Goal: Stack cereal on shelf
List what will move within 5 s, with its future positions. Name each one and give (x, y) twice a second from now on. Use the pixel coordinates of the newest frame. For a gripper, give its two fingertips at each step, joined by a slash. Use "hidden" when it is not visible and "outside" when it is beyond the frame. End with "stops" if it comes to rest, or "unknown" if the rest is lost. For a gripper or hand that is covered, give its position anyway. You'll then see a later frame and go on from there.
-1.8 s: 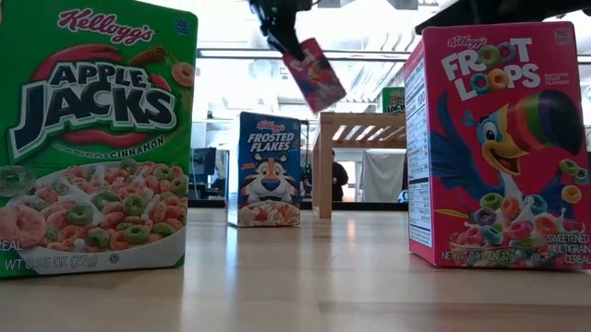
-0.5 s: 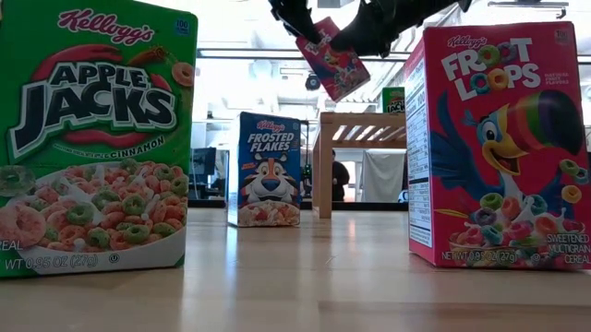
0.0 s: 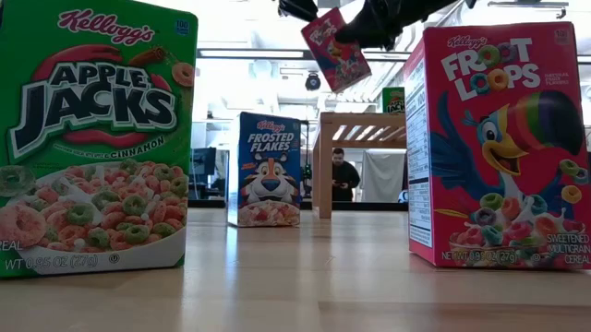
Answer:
red Froot Loops box: (336, 50) (349, 72) (354, 83) (358, 91) (358, 91) (358, 92) (360, 94) (359, 96) stops
robot's left gripper: (317, 16)/(315, 7) (324, 4)/outside (350, 33)/(350, 28) (355, 32)/(357, 29) (331, 33)/(333, 30) (323, 62)/(324, 60) (325, 87)/(325, 87) (333, 94)/(333, 94) (329, 97)/(329, 97) (340, 99)/(340, 99) (339, 100)/(339, 100)
robot's right gripper: (338, 39)/(340, 46) (351, 63)/(354, 69) (357, 88)/(361, 93) (360, 97)/(368, 102) (365, 69)/(372, 74) (380, 56)/(385, 60) (362, 96)/(363, 96) (363, 104)/(363, 104) (358, 106)/(358, 106) (354, 96)/(354, 96) (360, 102)/(360, 102)

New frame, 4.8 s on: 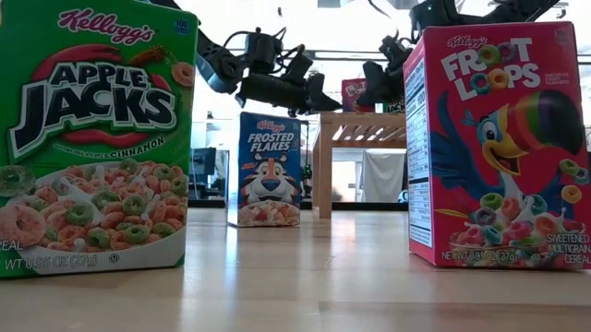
robot's left gripper: (341, 100)/(341, 100) (339, 101)/(339, 101) (339, 101)/(339, 101) (331, 98)/(331, 98) (330, 101)/(330, 101) (330, 103)/(330, 103) (330, 104)/(330, 104) (326, 112)/(326, 112) (308, 75)/(308, 75) (287, 88)/(288, 88) (288, 89)/(288, 89)
robot's right gripper: (358, 101)/(359, 101) (358, 102)/(358, 102) (362, 104)/(362, 104) (357, 114)/(358, 114) (357, 122)/(357, 122) (366, 119)/(367, 119) (368, 119)/(368, 119) (370, 103)/(373, 103) (383, 84)/(389, 89) (403, 61)/(405, 77) (488, 64)/(502, 79)

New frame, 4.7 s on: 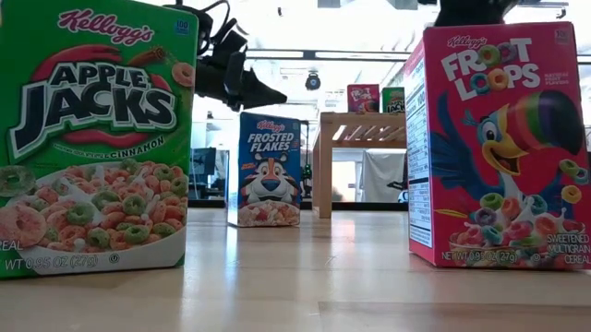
red Froot Loops box: (496, 147) (496, 147) (496, 147) (496, 147) (496, 147) (496, 147) (496, 147) (496, 147) (494, 147) (491, 147) (370, 42)
robot's right gripper: (415, 69)/(417, 88) (525, 66)/(556, 74) (501, 91)/(540, 91) (504, 113)/(543, 112) (501, 103)/(529, 106) (432, 33)/(435, 65) outside/(484, 31) (511, 9)/(489, 52) (520, 55)/(481, 92) (521, 112)/(487, 130) (388, 9)/(380, 26)

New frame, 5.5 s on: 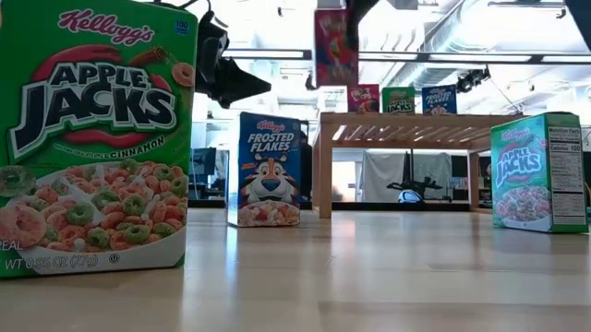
red Froot Loops box: (336, 48) (347, 65) (357, 82) (366, 96) (366, 97) (366, 97) (366, 97) (364, 98) stops
robot's left gripper: (272, 78)/(272, 78) (271, 85)/(271, 85) (271, 86)/(271, 86) (271, 86)/(271, 86) (271, 86)/(271, 86) (269, 93)/(269, 93) (270, 91)/(270, 91) (271, 90)/(271, 90) (273, 86)/(273, 86) (271, 89)/(271, 89) (255, 90)/(255, 90)
robot's right gripper: (349, 38)/(346, 41) (372, 75)/(370, 78) (375, 90)/(374, 91) (375, 89)/(375, 88) (378, 58)/(379, 59) (388, 84)/(389, 84) (392, 115)/(392, 115) (386, 112)/(386, 112) (380, 113)/(380, 113) (367, 90)/(367, 90) (360, 73)/(360, 73)

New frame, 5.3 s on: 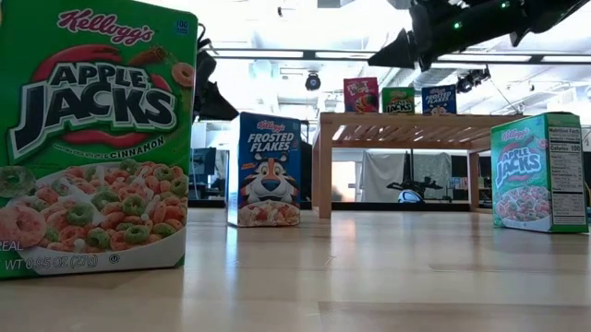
blue Frosted Flakes box: hidden hidden hidden hidden (255, 110) (258, 99) (263, 82) (263, 79) (262, 76) (272, 67) (291, 53)
robot's left gripper: (241, 110)/(242, 109) (232, 123)/(239, 118) (234, 145)/(243, 144) (237, 153)/(243, 154) (246, 113)/(247, 112) (253, 67)/(252, 63) (256, 57)/(255, 53) (257, 56)/(256, 51) (258, 53)/(256, 47) (251, 26)/(249, 18) (251, 28)/(249, 18)
robot's right gripper: (368, 61)/(368, 62) (371, 65)/(375, 69) (371, 64)/(375, 70) (371, 64)/(375, 70) (365, 33)/(365, 47) (314, 24)/(316, 40) (272, 34)/(276, 51) (269, 45)/(274, 59) (268, 48)/(271, 59) (265, 32)/(267, 42) (267, 32)/(269, 42)

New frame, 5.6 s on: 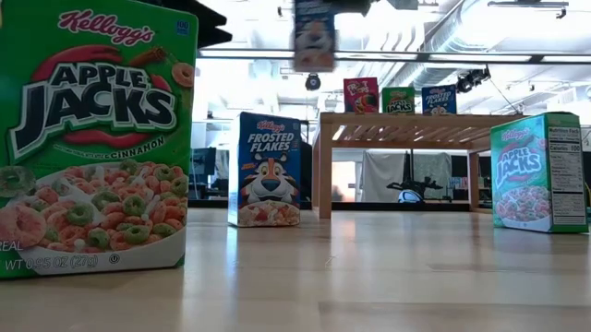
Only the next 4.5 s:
blue Frosted Flakes box: (315, 35) (367, 58) (420, 82) (442, 94) (444, 95) stops
robot's left gripper: (233, 28)/(227, 13) (231, 27)/(226, 11) (231, 28)/(226, 12) (231, 29)/(226, 13) (231, 29)/(226, 13) (242, 43)/(241, 34) (242, 51)/(242, 49) (242, 54)/(242, 52) (241, 59)/(241, 57) (241, 60)/(241, 58)
robot's right gripper: (323, 1)/(322, 10) (428, 9)/(427, 14) (439, 67)/(442, 68) (441, 80)/(447, 82) (444, 67)/(452, 67) (455, 58)/(457, 60) (458, 104)/(458, 104) (457, 103)/(457, 103) (447, 111)/(447, 111) (456, 103)/(457, 102)

